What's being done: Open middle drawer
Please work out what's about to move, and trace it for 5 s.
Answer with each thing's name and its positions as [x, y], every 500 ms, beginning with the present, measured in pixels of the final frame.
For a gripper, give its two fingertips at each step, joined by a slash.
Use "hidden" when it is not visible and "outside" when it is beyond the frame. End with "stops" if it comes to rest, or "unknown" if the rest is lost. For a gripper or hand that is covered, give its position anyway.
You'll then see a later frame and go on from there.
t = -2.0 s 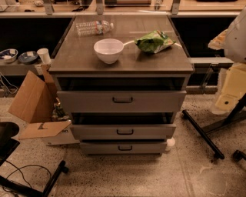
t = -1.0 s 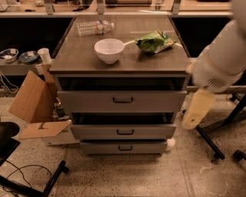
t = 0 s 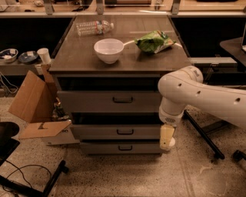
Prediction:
gray drawer with black handle: [124, 129] [124, 129] [124, 129] [124, 129] [124, 129] [124, 129] [124, 130] [123, 133] stops
robot gripper: [164, 148]/[168, 114] [163, 151]/[167, 118] [160, 153]/[163, 121] [156, 153]/[159, 125] [152, 154]/[155, 128] [149, 147]/[151, 131] [148, 139]/[150, 134] [149, 139]/[150, 135] [151, 141]/[152, 137] [152, 141]/[153, 137] [152, 146]/[154, 134]

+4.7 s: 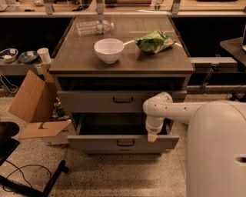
gray drawer with black handle: [123, 134] [123, 134] [123, 134] [124, 136] [124, 141] [123, 144] [124, 145] stops
robot gripper: [152, 141]/[153, 137] [152, 149]/[154, 132] [152, 156]/[155, 134] [152, 161]/[155, 142] [154, 164]/[155, 154] [155, 166]/[156, 162] [156, 170]/[157, 165] [157, 172]/[158, 167] [156, 172]/[158, 167] [156, 173]/[158, 168] [157, 180]/[159, 167]

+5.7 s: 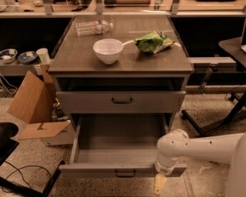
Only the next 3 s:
gray drawer with black handle: [123, 148] [123, 150] [123, 154] stops
robot gripper: [158, 193]/[161, 166] [160, 192]/[163, 172] [165, 188]/[166, 182] [166, 189]/[167, 184] [166, 191]/[168, 186] [167, 190]/[168, 184] [172, 190]/[174, 171]

